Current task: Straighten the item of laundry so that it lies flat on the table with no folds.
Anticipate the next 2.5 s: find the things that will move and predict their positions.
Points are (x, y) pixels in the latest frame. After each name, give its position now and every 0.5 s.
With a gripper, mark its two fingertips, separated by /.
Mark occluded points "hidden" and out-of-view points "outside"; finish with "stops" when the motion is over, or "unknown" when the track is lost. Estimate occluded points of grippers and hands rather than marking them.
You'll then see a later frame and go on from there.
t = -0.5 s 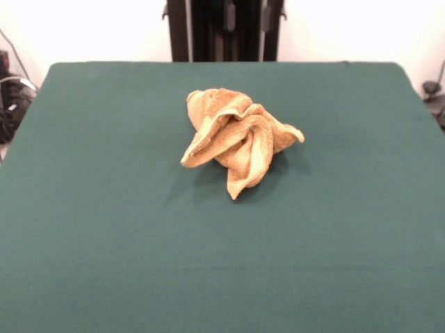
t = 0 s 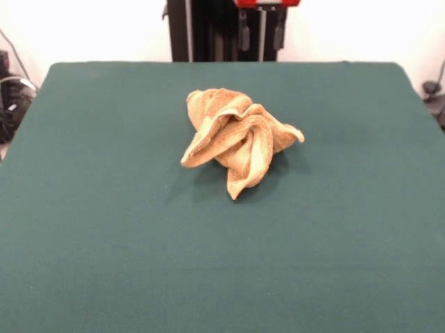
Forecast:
gripper: (278, 76)/(254, 76) (281, 80)/(258, 79) (283, 82)/(259, 82) (281, 118)/(260, 118) (280, 132)/(260, 132) (289, 120)/(268, 121)

